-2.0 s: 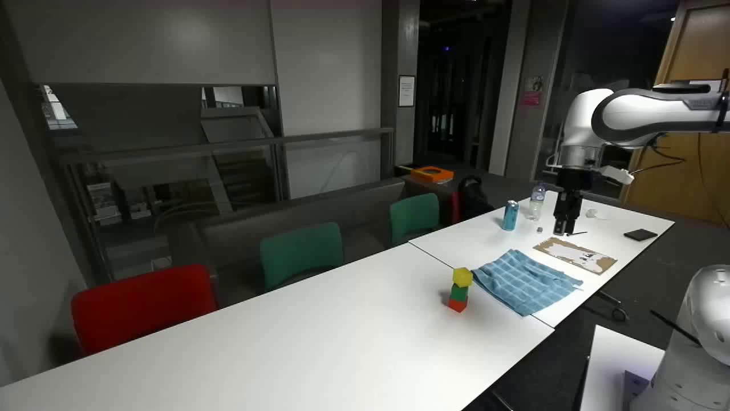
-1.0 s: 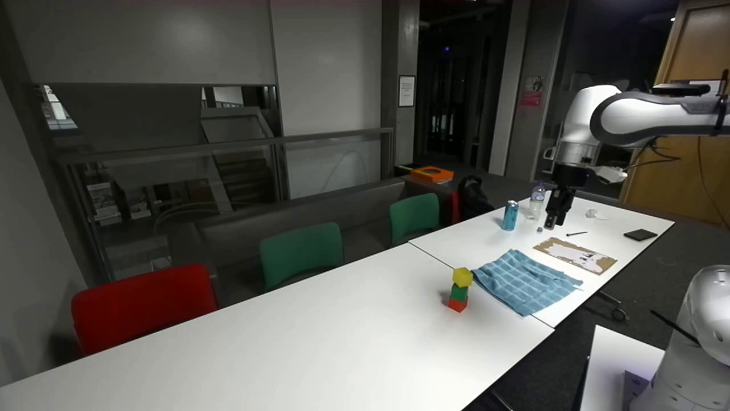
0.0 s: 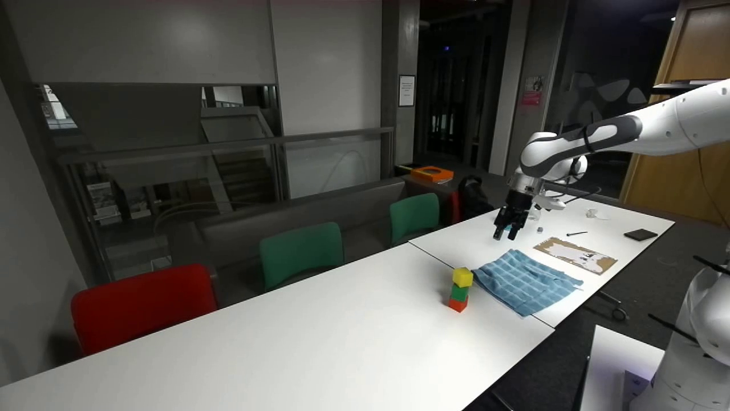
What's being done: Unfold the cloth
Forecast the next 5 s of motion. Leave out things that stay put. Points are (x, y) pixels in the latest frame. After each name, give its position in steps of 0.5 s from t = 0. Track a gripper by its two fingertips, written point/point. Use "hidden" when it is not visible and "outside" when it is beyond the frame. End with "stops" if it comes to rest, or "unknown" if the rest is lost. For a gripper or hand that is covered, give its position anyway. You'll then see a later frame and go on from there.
gripper: (510, 239)/(497, 240) (503, 237)/(490, 236) (493, 232)/(474, 230) (510, 250)/(489, 250) (512, 258)/(491, 259) (517, 254)/(497, 259) (514, 252)/(494, 257) (501, 253)/(481, 261) (499, 263)/(480, 272) stops

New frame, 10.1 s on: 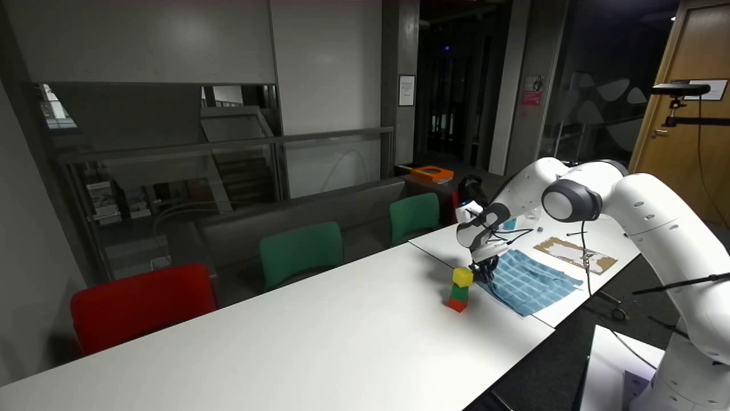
gripper: (492, 279)/(488, 281) (495, 274)/(495, 274) (514, 247)/(514, 247) (514, 232)/(514, 232) (508, 231)/(508, 232) (510, 229)/(509, 229) (517, 217)/(517, 217) (516, 221)/(515, 222) (517, 227)/(516, 227) (517, 230)/(517, 231) (518, 230)/(511, 241)

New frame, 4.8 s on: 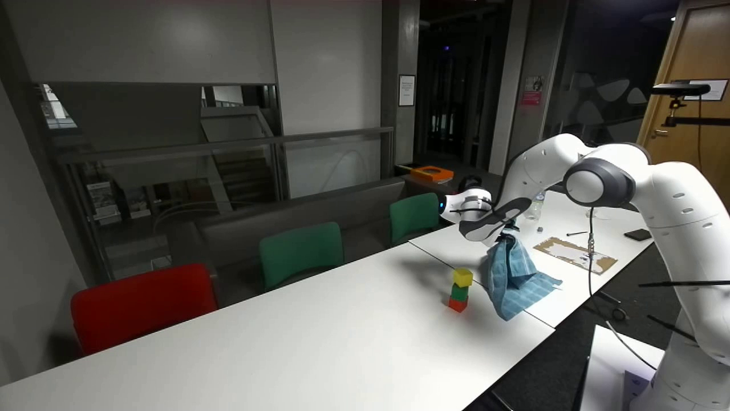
gripper: (518, 230)/(514, 237) (516, 233)/(504, 248) (507, 243)/(490, 256) (506, 255)/(488, 265) (512, 266)/(496, 277) (517, 268)/(505, 282) (520, 272)/(510, 288) (521, 274)/(512, 290) (520, 275)/(511, 291) (520, 267)/(515, 285) (514, 263)/(515, 282)

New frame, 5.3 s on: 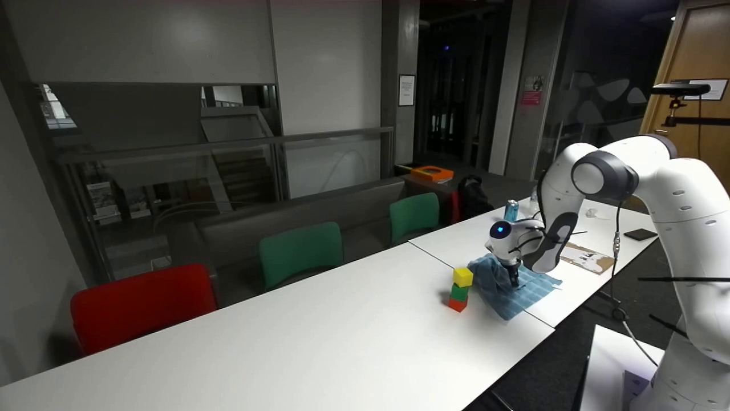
gripper: (513, 265)/(515, 285) (516, 271)/(519, 291) (516, 273)/(519, 293) (515, 273)/(519, 292) (515, 272)/(518, 287) (516, 278)/(517, 281) (516, 278)/(516, 279) (516, 269)/(516, 269) (520, 254)/(520, 255) (520, 245)/(519, 246) (519, 224)/(519, 225)

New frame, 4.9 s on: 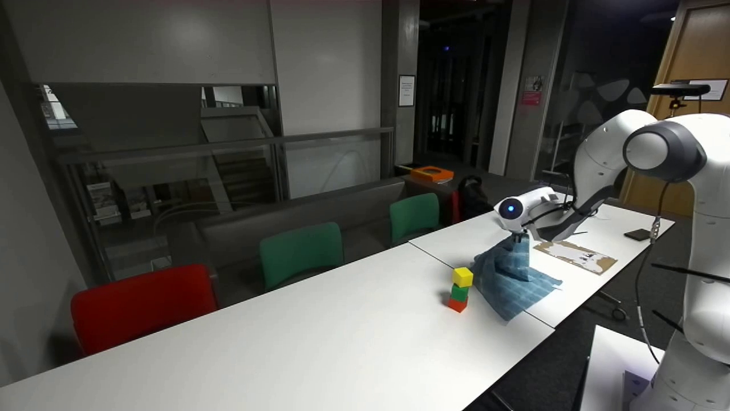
gripper: (520, 231)/(520, 232) (509, 217)/(509, 217) (494, 216)/(494, 217) (475, 212)/(475, 212) (460, 212)/(460, 213) (454, 215)/(454, 215) (455, 214)/(457, 222) (453, 212)/(457, 231) (457, 218)/(458, 236) (460, 218)/(461, 236) (469, 224)/(472, 242)

